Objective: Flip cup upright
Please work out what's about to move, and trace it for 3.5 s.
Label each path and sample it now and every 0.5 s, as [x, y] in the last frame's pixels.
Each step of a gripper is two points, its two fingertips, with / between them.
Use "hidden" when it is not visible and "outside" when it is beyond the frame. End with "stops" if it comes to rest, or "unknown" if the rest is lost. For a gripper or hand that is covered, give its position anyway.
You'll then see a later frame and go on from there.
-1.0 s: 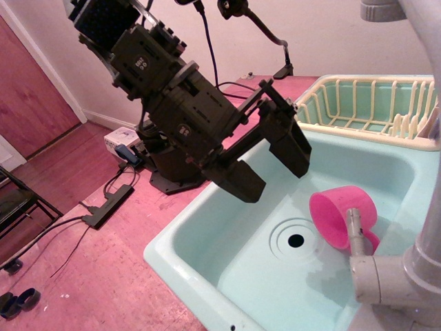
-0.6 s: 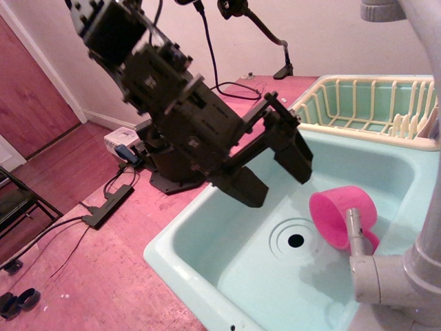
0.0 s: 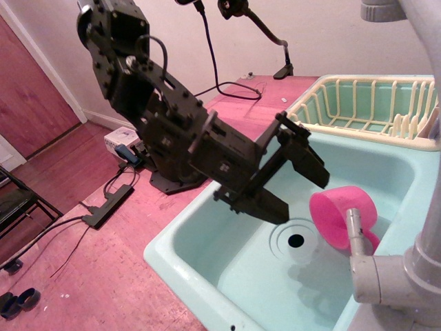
pink plastic cup: [344, 218] [351, 216] [374, 206] [375, 200] [375, 197] [366, 198] [373, 199] [373, 199]
black robot gripper: [285, 219]/[326, 184] [309, 242]/[349, 206] [345, 234]/[386, 195] [366, 217]/[409, 173] [374, 183]/[420, 144] [343, 184]/[391, 150] [324, 137]/[380, 93] [285, 109]/[336, 60]

